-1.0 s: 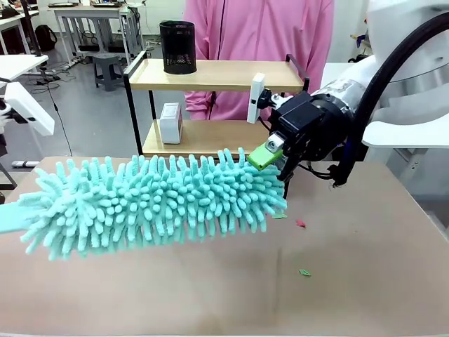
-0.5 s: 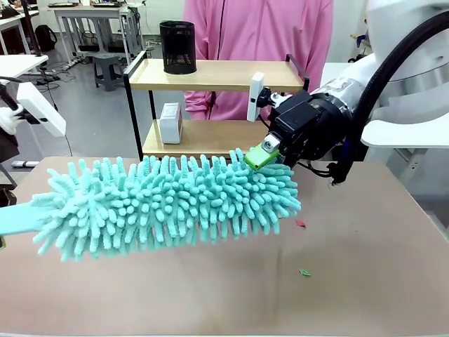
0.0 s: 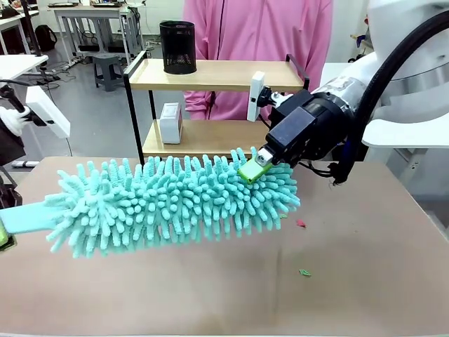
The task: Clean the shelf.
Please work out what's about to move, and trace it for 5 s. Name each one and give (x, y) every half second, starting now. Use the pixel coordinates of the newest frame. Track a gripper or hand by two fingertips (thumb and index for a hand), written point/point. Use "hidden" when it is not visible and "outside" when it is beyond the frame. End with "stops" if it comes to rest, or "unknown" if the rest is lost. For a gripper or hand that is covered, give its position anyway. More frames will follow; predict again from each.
turquoise microfiber duster: (147, 204) (148, 204) (152, 203) (189, 168) (263, 75) (409, 7) (428, 49) (416, 95) (413, 97) (412, 95) (407, 89)
human hand: outside outside outside outside (292, 154)/(295, 163) (292, 154)/(295, 163) (293, 154)/(296, 162) (297, 144)/(298, 150) (358, 88)/(344, 101) (371, 76)/(358, 89) (365, 77)/(356, 88)
robot's left gripper: outside/(3, 251) outside/(5, 251) outside/(26, 243) outside/(11, 205) outside stops
robot's right gripper: (240, 200)/(244, 178) (239, 197)/(240, 190) (240, 196)/(241, 190) (257, 175)/(258, 168) (340, 98)/(345, 90) outside outside (441, 111)/(443, 103) (444, 107)/(446, 99) (443, 107)/(445, 99) (445, 123)/outside

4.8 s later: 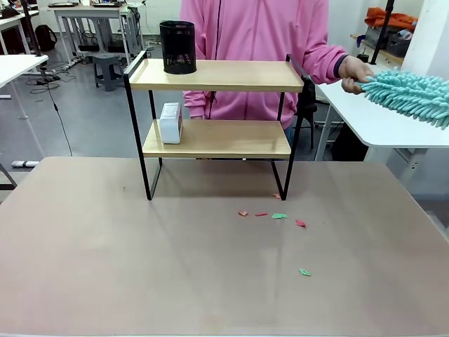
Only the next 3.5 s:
turquoise microfiber duster: (411, 94) (400, 81) (364, 51) (302, 7) (286, 10) (288, 8) (296, 8) (299, 11)
human hand: (369, 78)/(360, 89) (358, 77)/(351, 87) (334, 66)/(329, 74) (294, 48)/(292, 53) (281, 52)/(278, 58) (284, 51)/(278, 57) (288, 52)/(285, 58) (295, 56)/(292, 62)
robot's left gripper: outside outside outside outside outside outside (27, 166)/(36, 193) (16, 160)/(27, 187)
robot's right gripper: (443, 115)/(448, 91) (441, 116)/(448, 87) (407, 121)/(420, 73) (319, 174)/(318, 130) (330, 163)/(331, 118) (323, 166)/(325, 122) (309, 175)/(310, 134) (311, 173)/(312, 131)

